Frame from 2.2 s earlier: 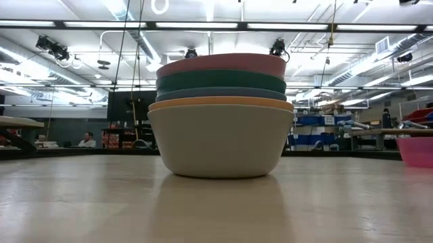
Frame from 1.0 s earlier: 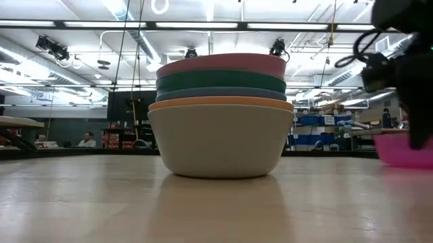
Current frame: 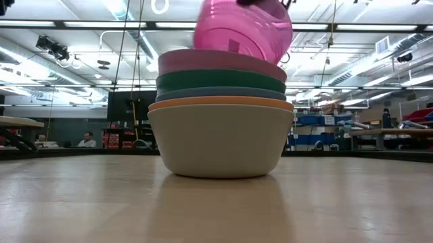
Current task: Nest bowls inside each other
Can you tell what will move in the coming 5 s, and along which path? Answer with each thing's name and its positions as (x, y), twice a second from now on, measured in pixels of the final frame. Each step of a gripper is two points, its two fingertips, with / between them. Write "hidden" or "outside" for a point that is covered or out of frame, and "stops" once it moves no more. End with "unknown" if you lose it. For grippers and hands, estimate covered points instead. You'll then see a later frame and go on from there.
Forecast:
translucent pink bowl: (243, 30) (238, 58) (232, 58) (232, 58) (232, 58) (232, 58) (232, 58) (232, 58) (232, 58) hidden hidden
translucent yellow bowl: hidden hidden hidden hidden hidden hidden hidden (342, 69) (276, 25) (258, 31) hidden
robot's left gripper: outside outside outside outside outside outside outside (140, 5)/outside (115, 31)/(118, 19) (98, 32)/(100, 21) (98, 30)/(100, 18)
robot's right gripper: (243, 1)/(243, 1) (234, 24)/(233, 34) outside/(305, 14) outside outside outside outside (329, 27)/(329, 27) (246, 4)/(246, 4) (256, 9)/(256, 9) (231, 35)/(231, 46)

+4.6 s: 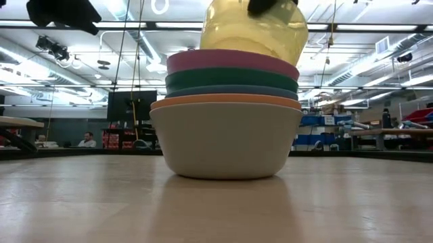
translucent turquoise bowl: hidden hidden hidden hidden hidden hidden (344, 44) (306, 33) (252, 45) (234, 54) hidden
robot's left gripper: (98, 32)/(100, 21) (98, 30)/(100, 18) (95, 27)/(97, 15) (94, 27)/(95, 13) (97, 23)/(99, 10) (98, 22)/(100, 8) (100, 19)/(103, 4) (100, 18)/(103, 3) (101, 17)/(104, 2) (101, 17)/(104, 2) (103, 12)/outside
robot's right gripper: (254, 9)/(254, 10) (233, 35)/(232, 47) outside outside outside outside (400, 110)/(400, 110) outside (232, 30)/(232, 30) (222, 49)/(222, 51) outside/(214, 18)

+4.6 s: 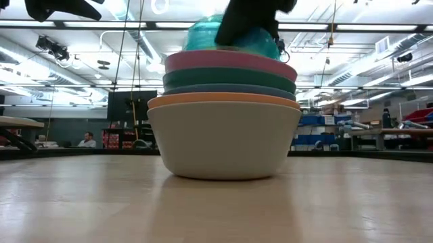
robot's left gripper: (101, 16)/(104, 1) (106, 9)/outside outside outside outside (87, 7)/outside (89, 31)/(89, 18) (90, 57)/(95, 50) (90, 63)/(98, 59) (92, 66)/(103, 65) (101, 82)/(111, 77)
robot's right gripper: (219, 40)/(220, 47) outside/(221, 21) outside outside (376, 16)/(376, 16) (372, 36)/(372, 36) (350, 51)/(350, 51) (320, 70)/(320, 70) (309, 94)/(309, 94) stops

